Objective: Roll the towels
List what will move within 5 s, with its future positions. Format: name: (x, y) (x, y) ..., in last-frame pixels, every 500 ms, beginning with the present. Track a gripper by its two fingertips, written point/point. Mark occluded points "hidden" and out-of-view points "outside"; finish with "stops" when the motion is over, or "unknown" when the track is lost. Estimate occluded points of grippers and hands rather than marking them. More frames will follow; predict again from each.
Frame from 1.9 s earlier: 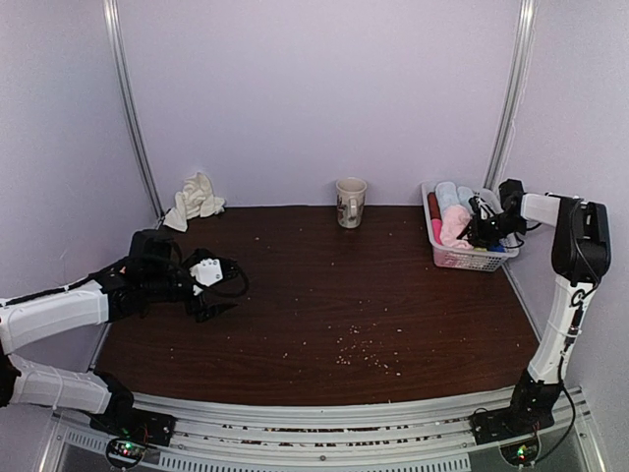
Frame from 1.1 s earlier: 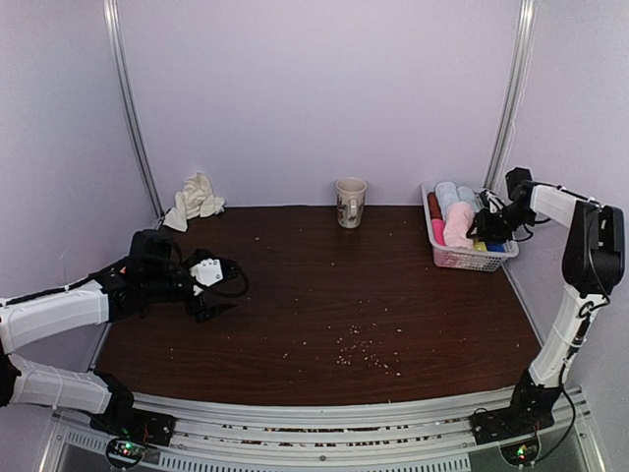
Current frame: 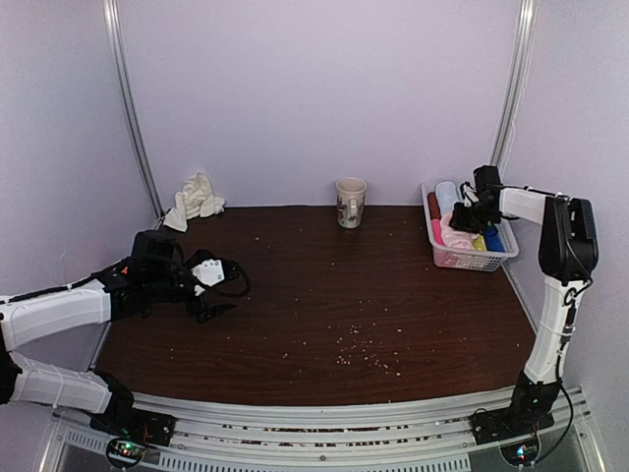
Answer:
cream white towel: (195, 202) (195, 202) (195, 202) (195, 202) (195, 202) (195, 202) (196, 201) (199, 201) (211, 230) (217, 256) (216, 272)
robot's left gripper: (226, 265)/(236, 305) (223, 261)/(234, 302) (197, 186)/(219, 217) (176, 181)/(200, 197) (183, 217)/(203, 229) (178, 218)/(197, 230) (177, 215)/(190, 225) (181, 225)/(181, 225) (196, 226)/(196, 226) (184, 316)/(184, 316) (162, 328)/(162, 328)
robot's right gripper: (452, 225)/(460, 227) (448, 222)/(464, 224) (442, 178)/(476, 178) (441, 201)/(477, 201) (404, 209)/(440, 204) (383, 220)/(422, 211) (372, 228)/(411, 216) (366, 228)/(406, 215) (356, 244)/(394, 222) (313, 287)/(339, 251) (229, 260)/(255, 233)

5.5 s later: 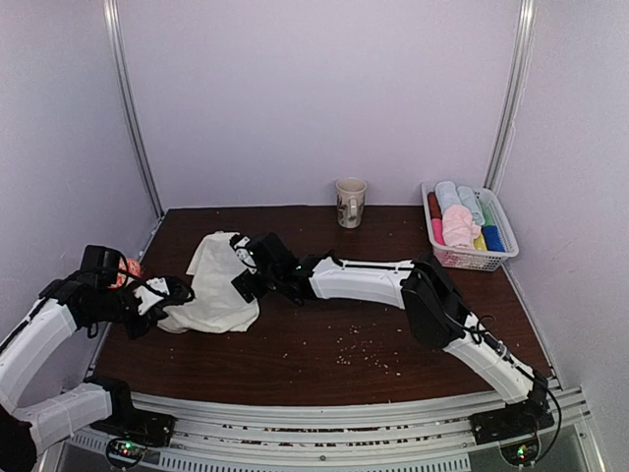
cream white towel: (215, 288) (223, 295) (259, 339) (258, 360) (257, 362) (257, 362) (257, 362) (283, 342) (300, 330) stops
robot's left gripper: (165, 314)/(166, 314) (170, 302)/(170, 302) (190, 299)/(190, 300) (186, 294)/(186, 295) (186, 295)/(186, 296) (186, 296)/(187, 296) (187, 296)/(187, 296) (189, 308)/(189, 308) (198, 302)/(202, 317) (203, 301)/(205, 310) (206, 302)/(206, 303)
robot's right gripper: (238, 283)/(265, 259) (252, 309)/(277, 283) (272, 386)/(295, 351) (275, 333)/(304, 298) (289, 342)/(313, 308) (285, 331)/(300, 309) (286, 327)/(291, 320) (332, 284)/(332, 284) (373, 275)/(373, 275) stops

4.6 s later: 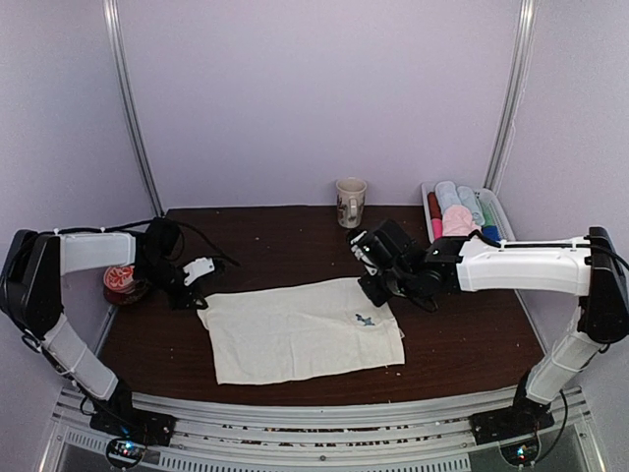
cream white towel: (301, 330) (301, 329) (307, 282) (304, 283) (305, 299) (308, 295) (309, 301) (308, 311) (307, 315) stops
robot's left gripper: (205, 301)/(207, 306) (203, 298)/(204, 298) (185, 240)/(185, 240) (174, 232)/(174, 233) (214, 266)/(214, 266) (220, 260)/(220, 261) (215, 273)/(215, 273) (212, 291)/(212, 291) (212, 302)/(212, 303) (211, 312)/(209, 329) (212, 297)/(210, 331)
robot's right gripper: (373, 276)/(373, 276) (377, 273)/(377, 273) (409, 227)/(409, 227) (416, 231)/(416, 231) (396, 253)/(396, 253) (388, 246)/(388, 246) (394, 261)/(394, 261) (398, 282)/(398, 282) (398, 288)/(400, 286) (396, 302)/(405, 294) (401, 288)/(434, 272)

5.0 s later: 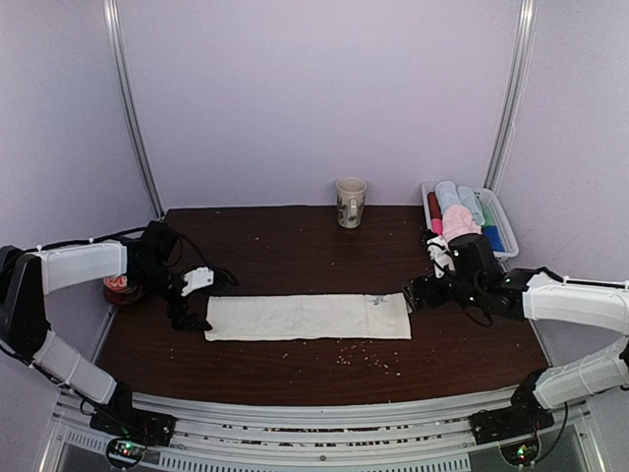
cream white towel: (308, 317) (308, 317) (308, 317) (308, 317) (310, 315) (316, 309) (304, 310) (296, 313) stops
robot's left gripper: (212, 294)/(211, 328) (206, 275)/(217, 306) (204, 279)/(216, 309) (203, 276)/(215, 307) (202, 275)/(215, 306) (202, 275)/(215, 306) (200, 274)/(214, 304) (199, 274)/(213, 304) (199, 274)/(213, 304) (221, 276)/(229, 311) (259, 296)/(253, 321)
robot's right gripper: (403, 286)/(436, 272) (397, 297)/(429, 297) (390, 309)/(411, 311) (393, 307)/(394, 307) (416, 292)/(417, 292) (390, 271)/(390, 271) (305, 271)/(305, 271) (283, 289)/(283, 289) (250, 298)/(262, 297) (303, 291)/(318, 289) (349, 297)/(363, 296)

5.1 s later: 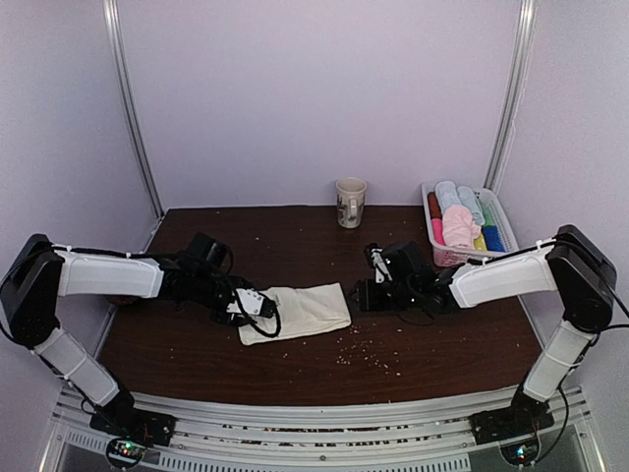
robot's left gripper: (261, 301)/(256, 321) (272, 313)/(265, 327) (269, 317)/(265, 324) (267, 318)/(267, 319) (264, 313)/(264, 313) (260, 320)/(260, 320) (266, 315)/(254, 338) (277, 265)/(275, 281) (267, 289)/(267, 297) (253, 278)/(256, 291) (278, 260)/(278, 260)
robot's right gripper: (349, 295)/(364, 295) (359, 297)/(373, 297) (358, 297)/(372, 297) (358, 297)/(372, 297) (359, 297)/(372, 297) (359, 299)/(373, 299) (354, 297)/(368, 297) (326, 273)/(337, 273) (320, 294)/(328, 294) stops

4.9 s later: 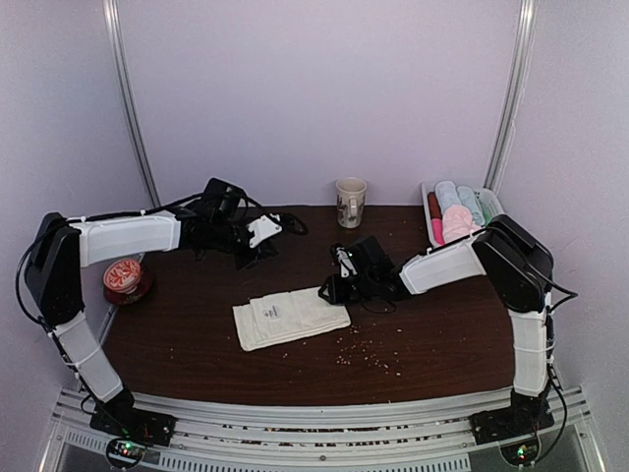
cream white towel: (291, 318) (291, 318) (291, 316) (290, 317) (289, 317) (290, 317) (300, 317) (318, 318) (320, 321) (323, 320) (334, 297)
robot's left gripper: (276, 253)/(276, 254) (270, 304)/(270, 304) (267, 299)/(268, 309) (253, 259)/(259, 292) (221, 262)/(231, 294) (206, 279)/(218, 312) (206, 277)/(218, 310) (204, 274)/(217, 307) (204, 274)/(217, 308) (205, 274)/(217, 308) (245, 272)/(244, 317)
robot's right gripper: (320, 293)/(329, 293) (321, 293)/(330, 293) (322, 294)/(331, 293) (339, 320)/(349, 319) (321, 288)/(358, 273) (337, 296)/(368, 274) (349, 288)/(378, 269) (365, 353)/(391, 325) (319, 296)/(350, 266) (325, 289)/(352, 265) (349, 272)/(381, 256)

